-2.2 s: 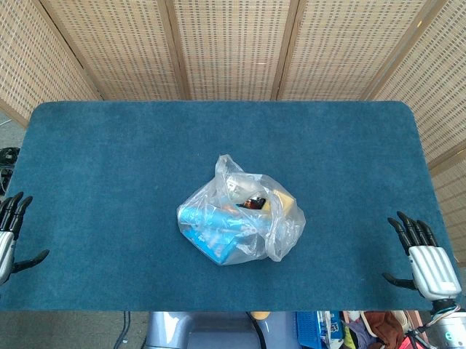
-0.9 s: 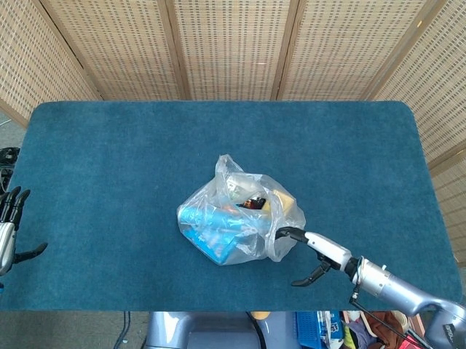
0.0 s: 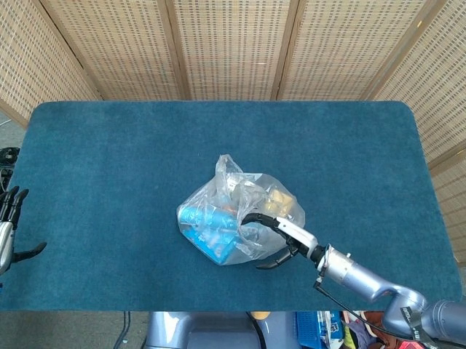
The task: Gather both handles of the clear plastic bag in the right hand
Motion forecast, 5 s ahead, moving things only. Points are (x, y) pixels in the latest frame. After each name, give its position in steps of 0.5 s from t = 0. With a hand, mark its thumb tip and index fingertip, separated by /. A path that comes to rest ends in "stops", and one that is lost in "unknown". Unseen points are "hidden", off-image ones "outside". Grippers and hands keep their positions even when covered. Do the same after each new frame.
left robot hand: (46, 243)/(28, 190) (46, 242)/(28, 189) (47, 240)/(29, 187) (54, 225)/(39, 171) (72, 203)/(63, 147) (84, 197)/(77, 142) (86, 196)/(79, 141) (91, 193)/(85, 139) (118, 183)/(123, 132) (165, 179)/(187, 140) (190, 176)/(222, 145)
right robot hand: (256, 267)/(242, 223) (248, 249)/(235, 209) (246, 238)/(237, 203) (244, 235)/(238, 207) (240, 239)/(233, 216) (229, 250)/(221, 227) (219, 254)/(209, 228) (213, 256)/(199, 227) (217, 253)/(202, 226) (225, 252)/(208, 226) (233, 247)/(216, 220)

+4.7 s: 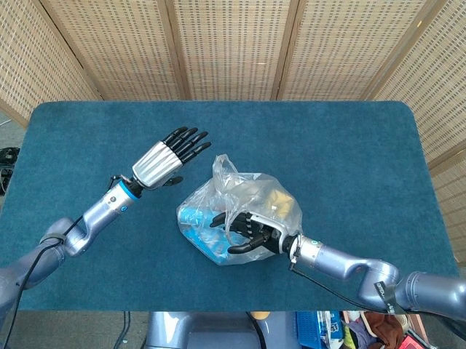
left robot hand: (183, 178)/(211, 144) (195, 175)/(228, 146) (209, 173)/(242, 148) (218, 173)/(246, 151) (212, 166)/(224, 155) (190, 172)/(195, 166) (175, 192)/(179, 186) (179, 189)/(191, 171) (188, 180)/(204, 154) (200, 172)/(217, 143) (210, 158)/(219, 124)
right robot hand: (228, 250)/(210, 225) (236, 245)/(220, 216) (240, 241)/(224, 212) (242, 236)/(226, 206) (243, 234)/(229, 204) (242, 234)/(228, 204) (239, 234)/(225, 204) (239, 234)/(225, 204) (241, 232)/(226, 202) (241, 230)/(227, 201) (246, 226)/(232, 198)

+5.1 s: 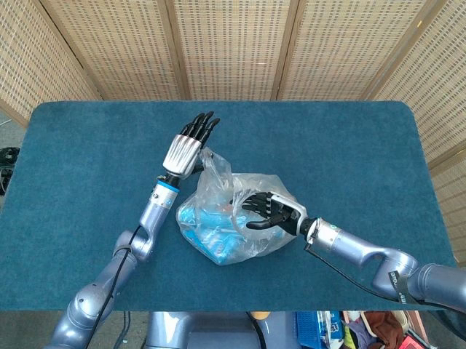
left robot hand: (212, 155)/(219, 119) (205, 140)/(198, 99) (198, 153)/(178, 98) (195, 148)/(189, 106) (200, 154)/(204, 117) (204, 156)/(210, 121) (206, 156)/(213, 121) (202, 159)/(210, 126) (201, 169)/(211, 139) (208, 170)/(218, 139) (217, 169)/(231, 136)
right robot hand: (247, 225)/(233, 198) (248, 225)/(234, 197) (248, 225)/(234, 195) (245, 224)/(233, 193) (240, 214)/(226, 181) (232, 210)/(219, 178) (224, 209)/(212, 178) (222, 208)/(211, 179) (229, 201)/(219, 172) (226, 203)/(216, 174) (221, 204)/(211, 175)

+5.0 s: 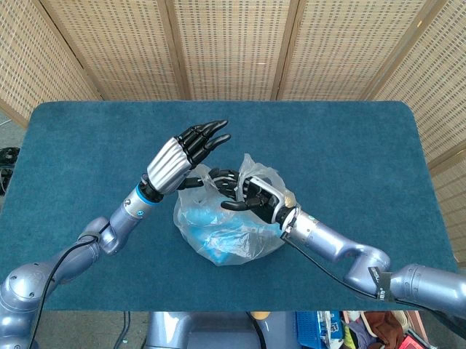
left robot hand: (217, 169)/(231, 136) (226, 166)/(243, 134) (233, 165)/(250, 132) (235, 166)/(252, 133) (233, 167)/(249, 133) (230, 165)/(246, 131) (229, 169)/(242, 126) (221, 165)/(234, 115) (213, 162)/(226, 113) (206, 159)/(219, 110) (208, 157)/(218, 108)
right robot hand: (221, 204)/(211, 175) (216, 206)/(207, 178) (212, 208)/(202, 181) (209, 208)/(200, 182) (208, 207)/(198, 182) (210, 207)/(199, 181) (210, 205)/(200, 180) (211, 205)/(201, 180) stops

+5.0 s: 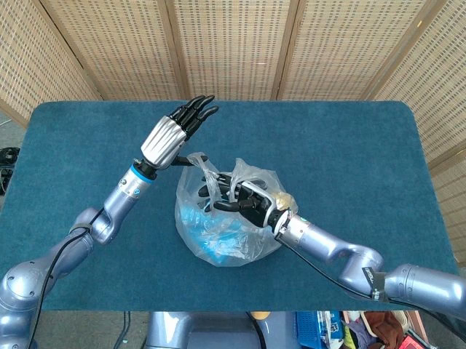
left robot hand: (208, 157)/(218, 108) (202, 160)/(215, 108) (197, 164)/(208, 111) (191, 165)/(198, 112) (192, 165)/(194, 110) (189, 161)/(186, 101) (138, 147)/(131, 87) (84, 164)/(71, 108) (53, 186)/(29, 132) (46, 196)/(18, 144) (44, 200)/(16, 150)
right robot hand: (214, 204)/(202, 179) (219, 201)/(207, 177) (222, 201)/(210, 176) (224, 198)/(212, 174) (223, 200)/(212, 175) (224, 199)/(213, 174) (226, 195)/(215, 171) (224, 186)/(215, 163) (219, 182)/(217, 165) (213, 194)/(220, 174) (215, 188)/(219, 179)

